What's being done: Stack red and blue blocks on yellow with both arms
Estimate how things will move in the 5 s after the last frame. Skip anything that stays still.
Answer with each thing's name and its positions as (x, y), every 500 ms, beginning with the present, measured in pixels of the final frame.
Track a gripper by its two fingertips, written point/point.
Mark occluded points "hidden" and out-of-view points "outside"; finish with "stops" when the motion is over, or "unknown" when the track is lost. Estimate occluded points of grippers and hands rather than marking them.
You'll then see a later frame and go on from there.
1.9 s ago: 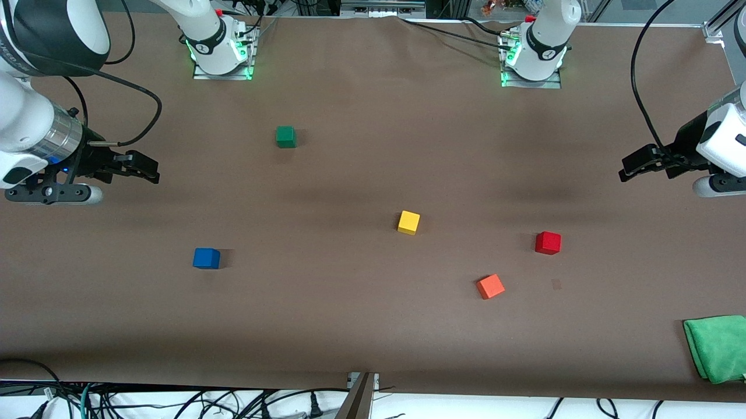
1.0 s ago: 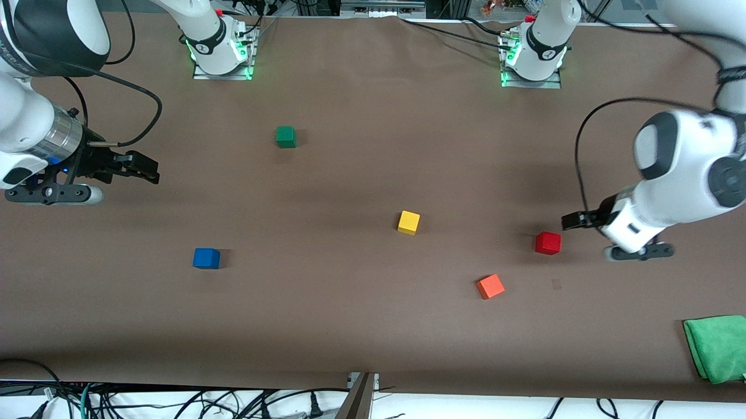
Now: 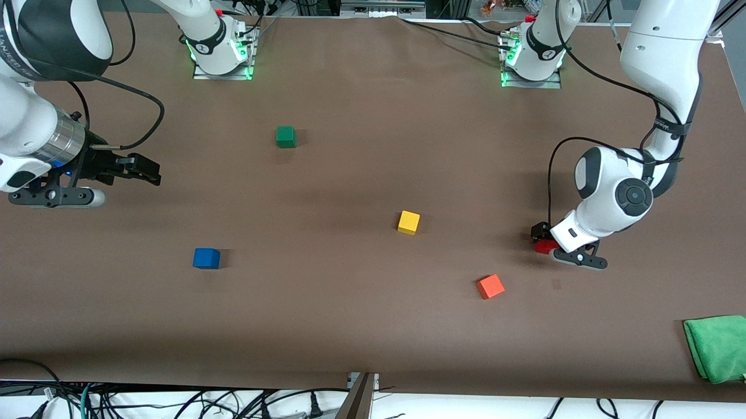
red block: (548, 243) (543, 243) (493, 239) hidden (410, 215) stops
blue block: (206, 258) (206, 258) (206, 258) (206, 258) (206, 258) (206, 258) (206, 258) (206, 258) (206, 258) (210, 257) (268, 237)
robot's left gripper: (536, 241)/(567, 248) (540, 244)/(558, 248) (479, 238)/(497, 242) (408, 213)/(427, 218) (397, 213)/(415, 219) (399, 215)/(416, 221) (399, 216)/(418, 222) (407, 220)/(441, 225) (539, 235)/(582, 228) (647, 186)/(696, 178) (654, 181)/(701, 174)
robot's right gripper: (114, 181)/(157, 182) (114, 181)/(157, 182) (114, 181)/(157, 182) (114, 181)/(157, 182) (120, 184)/(162, 184) (127, 189)/(169, 188) (160, 234)/(197, 230) (180, 255)/(211, 252) (190, 256)/(214, 255) (199, 257)/(217, 256) (245, 236)/(264, 238)

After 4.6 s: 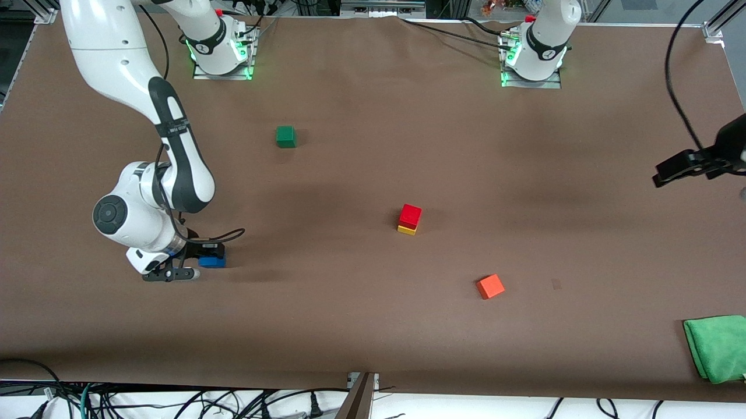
blue block: (211, 257) (278, 234) (343, 212) (382, 217) (399, 216) (407, 213) stops
robot's right gripper: (202, 256)/(220, 255) (254, 231)/(273, 234) (339, 202)/(357, 211) (381, 207)/(398, 217) (395, 208)/(410, 218) (404, 205)/(419, 215) (404, 205)/(420, 214) (403, 206)/(420, 214) (402, 205)/(421, 214) (397, 201)/(424, 214) (354, 194)/(389, 208)

